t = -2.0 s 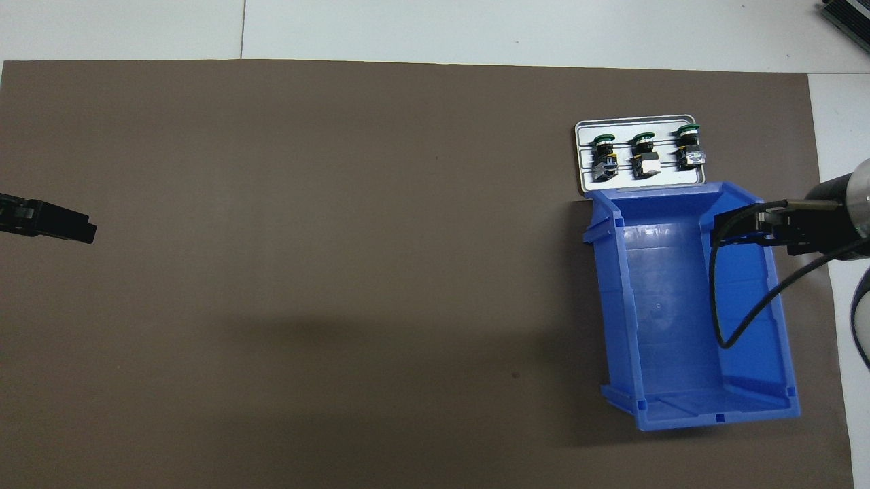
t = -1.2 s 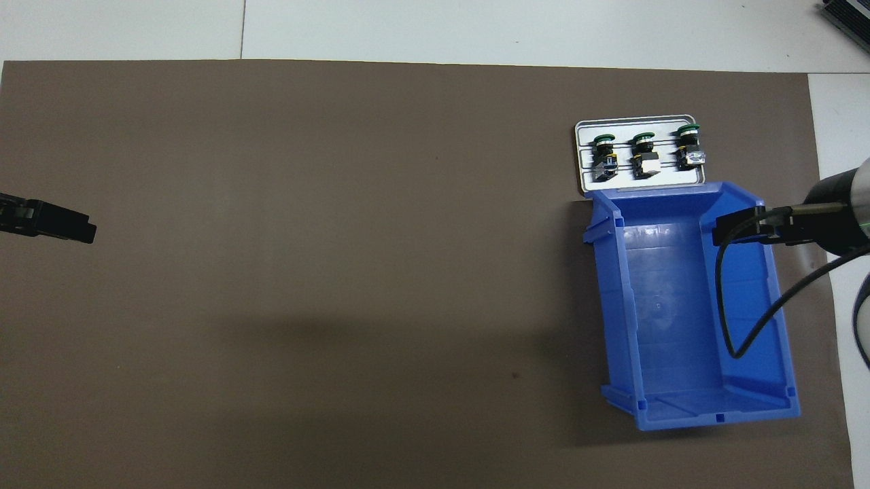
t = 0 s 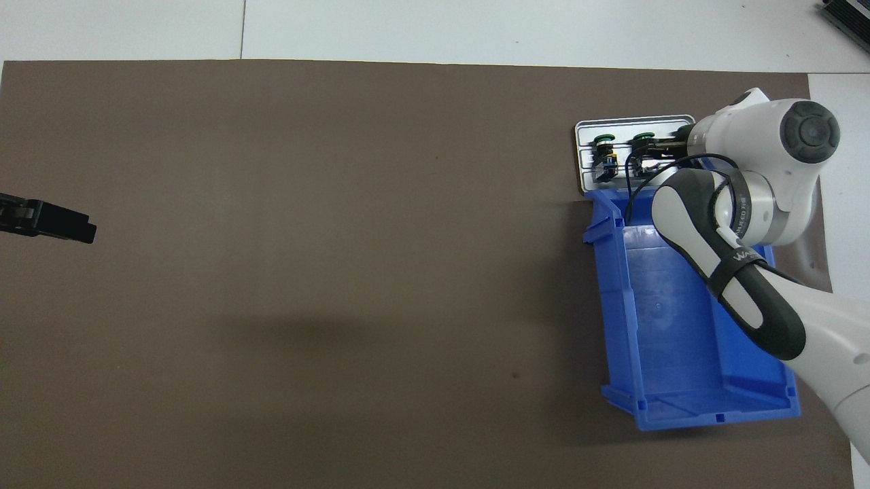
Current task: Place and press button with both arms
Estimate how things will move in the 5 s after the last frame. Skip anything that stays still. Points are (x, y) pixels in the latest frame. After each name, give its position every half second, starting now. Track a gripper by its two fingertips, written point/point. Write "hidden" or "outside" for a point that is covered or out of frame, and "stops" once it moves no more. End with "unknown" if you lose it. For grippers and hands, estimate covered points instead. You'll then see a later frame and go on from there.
green push button: (646, 155) (646, 155) (648, 155) hidden hidden hidden hidden (400, 233) stops
robot's left gripper: (85, 233)/(11, 223) (85, 233)/(11, 223) (85, 233)/(11, 223) (85, 233)/(11, 223) (85, 233)/(11, 223) (85, 233)/(11, 223) (85, 233)/(11, 223) (86, 233)/(12, 223) (96, 225)/(25, 203) (165, 240)/(123, 185) (262, 243)/(241, 188)
robot's right gripper: (678, 153)/(638, 151) (664, 151)/(629, 149) (655, 159)/(635, 158) (671, 141)/(649, 140) (586, 150)/(562, 140) (425, 217)/(409, 198) (397, 247)/(390, 226) (407, 239)/(397, 196) (543, 181)/(518, 129) (716, 174)/(658, 146) (752, 253)/(686, 241)

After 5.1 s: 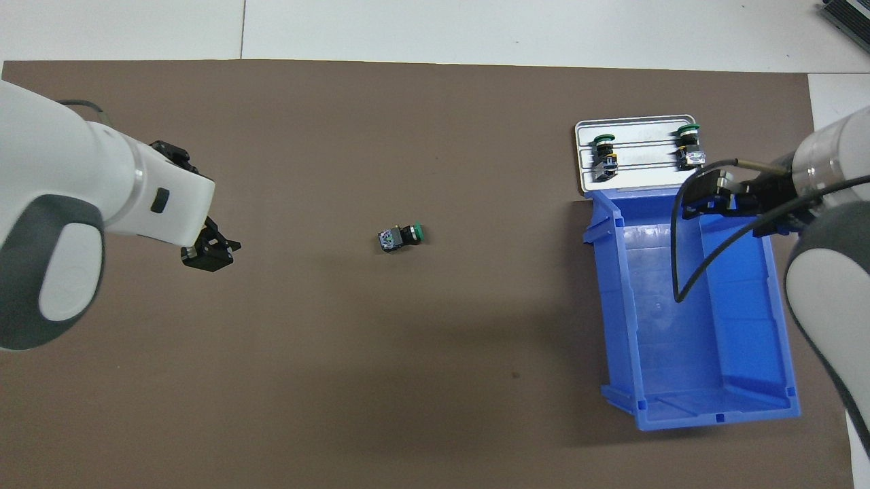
green push button: (401, 236) (401, 236) (401, 236) hidden hidden hidden hidden hidden (348, 227) (274, 208) (268, 205)
robot's left gripper: (282, 241)/(262, 187) (341, 236)/(324, 188) (386, 249)/(369, 205) (409, 254)/(393, 214) (413, 252)/(398, 213) (419, 251)/(406, 219) (416, 243)/(410, 228) (410, 231)/(404, 216) (349, 219)/(341, 204) (285, 211)/(279, 197) (279, 207)/(272, 193)

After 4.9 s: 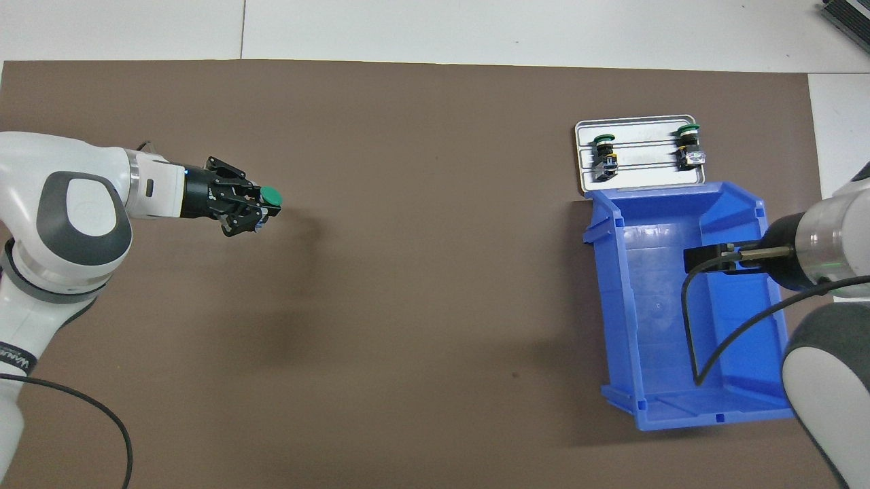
green push button: (265, 205) (292, 206) (334, 212) (345, 229) (351, 245) (348, 254) (346, 255) (347, 260) stops
robot's left gripper: (276, 207)/(270, 193) (311, 206)/(303, 192) (345, 210)/(336, 196) (357, 230)/(347, 216) (362, 246)/(353, 231) (357, 253)/(348, 239) (356, 255)/(346, 241) (356, 267)/(341, 245) (346, 283)/(330, 256) (295, 286)/(283, 258) (262, 262)/(251, 235)

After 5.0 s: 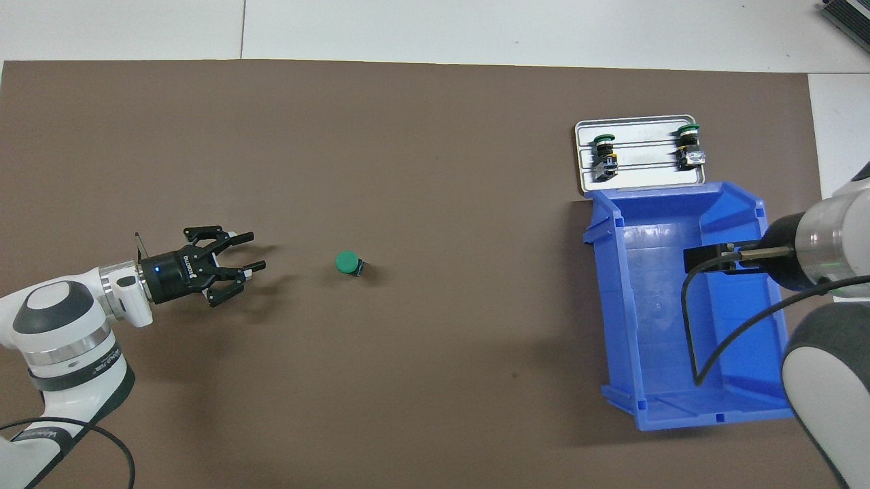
robot's left gripper: (262, 261)/(251, 235) (253, 260)/(243, 238) (253, 260)/(242, 240) (286, 254)/(272, 242) (303, 244)/(302, 243) (320, 246)/(320, 246) (340, 254)/(339, 253) (344, 257)/(344, 257) (344, 257)/(344, 257) (334, 247)/(333, 247) (290, 247)/(259, 239)

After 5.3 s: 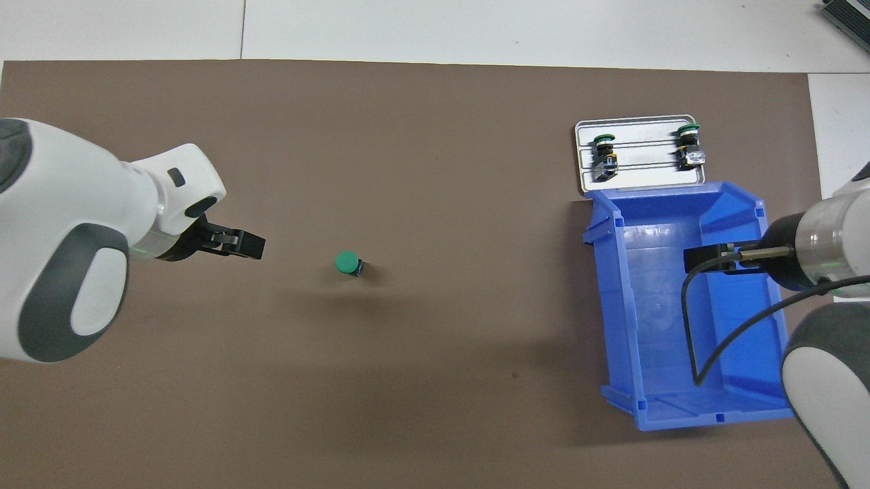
robot's left gripper: (254, 249)/(200, 241) (217, 243)/(156, 238) (144, 220)/(75, 218) (90, 200)/(12, 198) (89, 222)/(11, 219) stops

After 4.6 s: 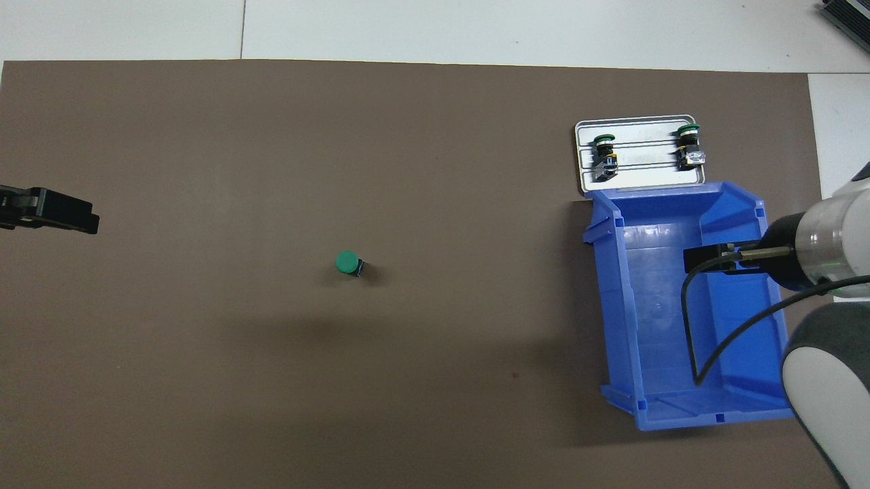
robot's right gripper: (759, 260)/(690, 263) (743, 257)/(674, 262) (571, 259)/(506, 264) (417, 264)/(361, 261) (378, 255)/(333, 251) (374, 236)/(331, 231) (369, 243)/(328, 238) (371, 253)/(333, 251) (370, 254)/(335, 250) (366, 254)/(339, 250) (362, 252)/(345, 250)

